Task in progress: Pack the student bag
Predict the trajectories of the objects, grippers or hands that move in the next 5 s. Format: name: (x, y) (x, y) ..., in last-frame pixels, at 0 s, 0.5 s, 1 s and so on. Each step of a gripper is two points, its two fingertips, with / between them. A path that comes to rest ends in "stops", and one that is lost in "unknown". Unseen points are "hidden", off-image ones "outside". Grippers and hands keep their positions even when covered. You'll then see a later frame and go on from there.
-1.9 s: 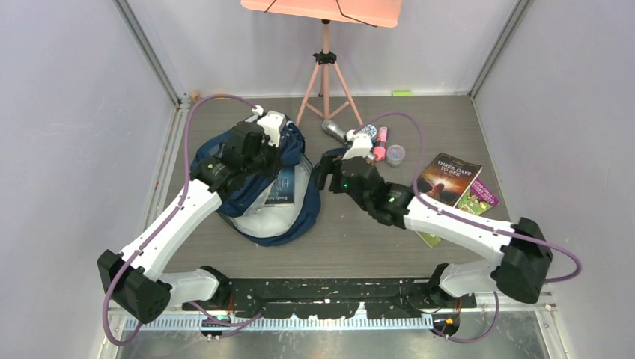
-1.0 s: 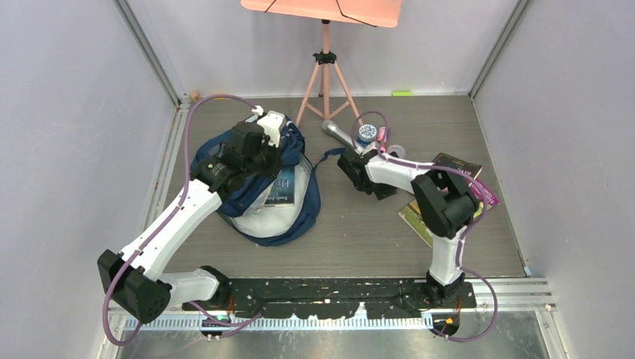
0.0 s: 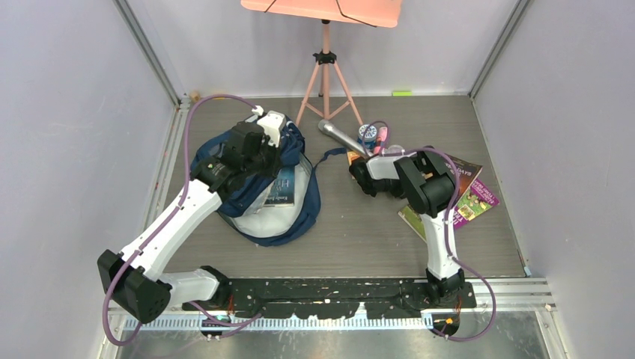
dark brown book: (449, 179) (449, 178) (443, 145) (381, 179) (342, 193) (321, 193) (300, 193) (287, 184) (276, 169) stops
robot's right gripper: (422, 189)/(426, 184) (427, 181)/(428, 179) (431, 156)/(433, 155) (393, 175)/(396, 175) (346, 197)/(348, 196) (323, 200)/(325, 200) (308, 186)/(310, 187) (305, 183)/(307, 184) (294, 171)/(296, 172) (285, 166)/(292, 169) (304, 176)/(322, 176)

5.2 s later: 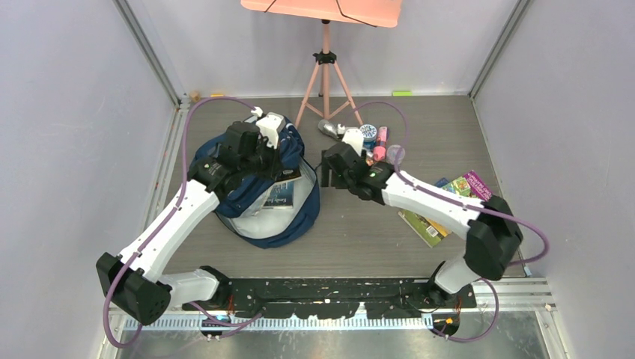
purple Treehouse book: (462, 200) (460, 201) (459, 202) (457, 202) (456, 203) (448, 202) (408, 197) stops
robot's left gripper: (281, 166)/(282, 166) (281, 166)/(282, 166) (282, 167)/(283, 167) (282, 166)/(283, 167) (282, 166)/(283, 167) (282, 166)/(283, 167) (282, 166)/(282, 166) (282, 166)/(283, 167) (280, 161)/(299, 170) (338, 168)/(357, 177) (366, 188)/(381, 192)
robot's right gripper: (326, 176)/(349, 175) (419, 174)/(444, 187) (442, 179)/(465, 193) (434, 185)/(455, 196) (436, 191)/(446, 196) (430, 193)/(430, 193) (381, 195)/(390, 197) (408, 180)/(432, 192) (414, 208)/(435, 226) (404, 207)/(421, 225) (404, 206)/(420, 224)

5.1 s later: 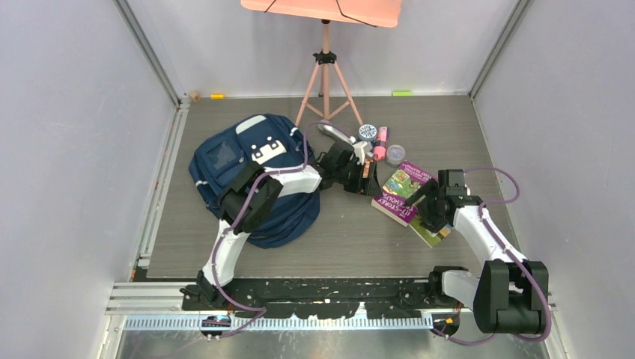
purple Treehouse book: (405, 193) (408, 192) (406, 188) (396, 172) (383, 152) (378, 145) (377, 145) (383, 153) (396, 166) (404, 174) (406, 176)
robot's left gripper: (368, 192)/(383, 195) (382, 201)/(394, 203) (386, 196)/(387, 196) (374, 201)/(376, 201) (357, 167)/(359, 167) (350, 162)/(351, 163) (349, 164)/(350, 164) (341, 169)/(347, 170) (311, 189)/(331, 199) (291, 205)/(306, 213) (288, 209)/(301, 217)
robot's right gripper: (405, 205)/(421, 223) (406, 209)/(418, 223) (406, 208)/(413, 217) (408, 191)/(425, 209) (403, 165)/(418, 181) (393, 146)/(400, 158) (361, 156)/(368, 163) (367, 161)/(370, 162) (389, 179)/(396, 182) (394, 182)/(400, 185) (395, 185)/(402, 188)

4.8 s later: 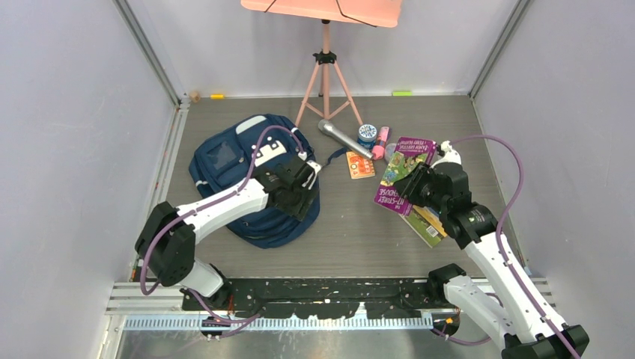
purple Treehouse book: (406, 176) (407, 178) (408, 178) (407, 179) (389, 184) (346, 195) (314, 196) (296, 195) (280, 189) (279, 185) (280, 182)
robot's left gripper: (289, 208)/(303, 216) (284, 208)/(294, 214) (288, 209)/(292, 211) (292, 201)/(293, 201) (283, 166)/(284, 166) stops
robot's right gripper: (395, 184)/(402, 187) (396, 187)/(403, 189) (398, 187)/(404, 189) (400, 187)/(407, 189) (382, 192)/(388, 194) (338, 210)/(344, 211) (312, 208)/(318, 208) (291, 205)/(297, 206) (273, 198)/(279, 198) (280, 192)/(286, 193) (274, 184)/(286, 187)

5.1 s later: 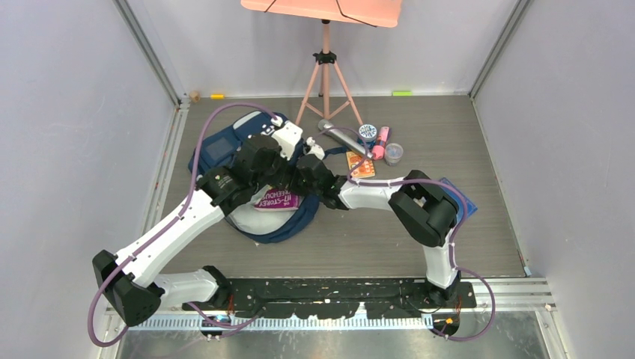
blue and green book: (437, 212) (437, 212) (437, 212) (437, 212) (437, 212) (437, 212) (437, 212) (437, 213) (437, 215) (422, 215) (397, 215)
robot's left gripper: (281, 164)/(281, 164) (281, 164)/(281, 164) (281, 164)/(281, 164) (281, 164)/(282, 164) (282, 165)/(283, 165) (282, 165)/(282, 165) (282, 165)/(283, 165) (288, 167)/(297, 174) (289, 165)/(307, 179) stops
robot's right gripper: (274, 182)/(288, 186) (288, 186)/(305, 190) (290, 184)/(292, 185) (280, 178)/(284, 179) (280, 173)/(284, 174) (288, 171)/(305, 175) (315, 172)/(340, 175) (396, 188)/(423, 196) (404, 206)/(422, 211) (407, 210)/(407, 210) (364, 216)/(364, 216)

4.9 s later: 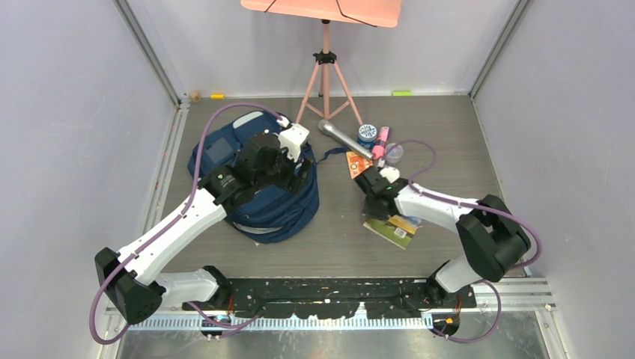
blue and green book: (399, 215) (380, 213) (380, 213) (380, 213) (380, 213) (379, 211) (374, 207) (372, 202) (368, 186) (363, 169) (362, 167)
robot's left gripper: (287, 163)/(308, 178) (295, 167)/(316, 178) (319, 196)/(338, 203) (342, 207)/(361, 212) (353, 216)/(370, 219) (354, 215)/(371, 216) (365, 219)/(377, 219) (369, 219)/(371, 219) (364, 199)/(366, 199) (352, 185)/(353, 185) (349, 187)/(351, 187)
robot's right gripper: (369, 216)/(369, 216) (326, 218)/(335, 219) (374, 191)/(397, 200) (393, 211)/(414, 223) (384, 212)/(401, 224) (387, 214)/(401, 225) (383, 210)/(396, 220) (381, 207)/(396, 219) (388, 185)/(410, 198) (367, 177)/(384, 184) (361, 169)/(368, 172)

